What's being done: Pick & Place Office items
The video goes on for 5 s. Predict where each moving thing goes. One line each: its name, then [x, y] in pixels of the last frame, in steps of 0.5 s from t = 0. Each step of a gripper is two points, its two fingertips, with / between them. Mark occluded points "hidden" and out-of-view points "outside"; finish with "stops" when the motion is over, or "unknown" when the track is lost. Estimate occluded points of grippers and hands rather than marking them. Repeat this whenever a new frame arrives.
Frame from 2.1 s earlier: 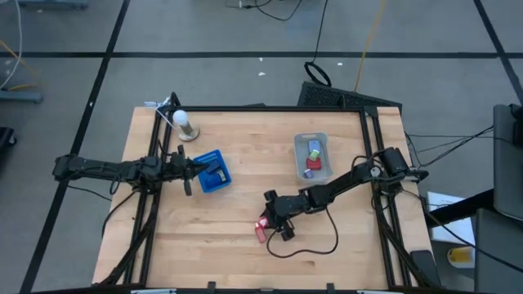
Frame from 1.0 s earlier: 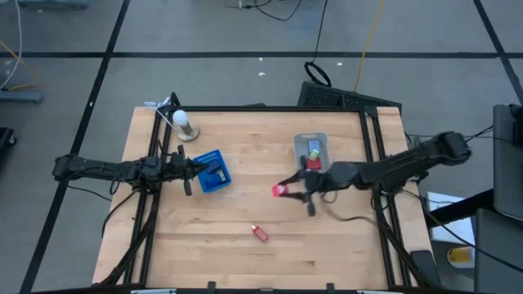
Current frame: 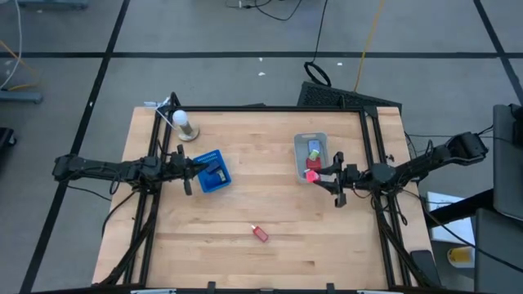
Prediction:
small pink sharpener: [311, 176] [309, 168] [310, 153] [312, 154] [310, 155] [303, 153] stops
robot's right gripper: [314, 180]/[314, 172] [303, 173]/[305, 165] [308, 152]/[312, 146] [308, 153]/[311, 148] [305, 156]/[312, 147] [302, 152]/[307, 141] [316, 156]/[316, 155] [323, 161]/[323, 160] [321, 163]/[321, 163] [317, 168]/[317, 168] [298, 182]/[298, 179]

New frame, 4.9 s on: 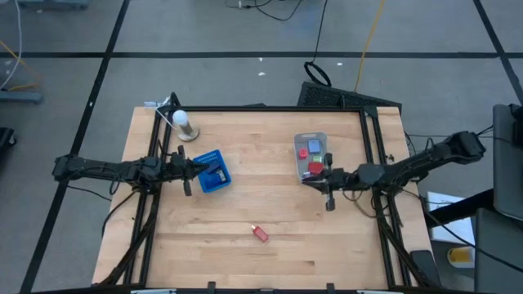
red ink bottle: [260, 234] [260, 234] [260, 234] [260, 234] [260, 234] [260, 234] [260, 234] [260, 232] [260, 228] [260, 224] [260, 222]
robot's right gripper: [303, 180]/[303, 179] [279, 200]/[279, 186] [262, 224]/[259, 206] [254, 245]/[247, 228] [258, 246]/[251, 230] [258, 244]/[250, 228] [259, 245]/[252, 228] [260, 244]/[253, 230] [258, 239]/[253, 225] [259, 228]/[256, 214] [259, 231]/[255, 215]

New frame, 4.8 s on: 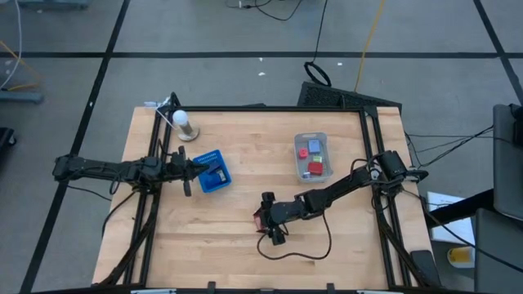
red ink bottle: [259, 223] [261, 221] [265, 215] [282, 200] [313, 178] [324, 169] [321, 164] [318, 159] [315, 158] [314, 160] [313, 162]
robot's right gripper: [259, 229]/[257, 214] [259, 231]/[255, 215] [257, 231]/[254, 216] [276, 208]/[274, 191] [315, 181]/[316, 165] [326, 176]/[327, 161] [324, 176]/[325, 160] [313, 162]/[319, 148] [309, 159]/[317, 148] [306, 163]/[314, 152] [305, 166]/[313, 153]

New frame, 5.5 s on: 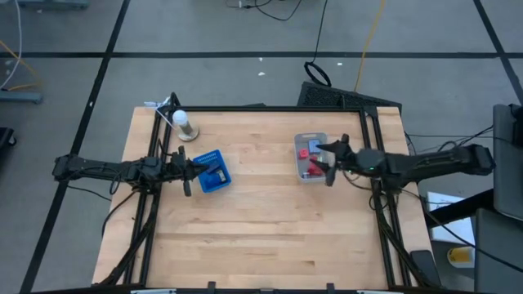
robot's right gripper: [310, 157]/[316, 144] [328, 155]/[329, 152] [329, 160]/[329, 159] [326, 162]/[326, 162] [321, 167]/[321, 167] [325, 170]/[325, 170] stops

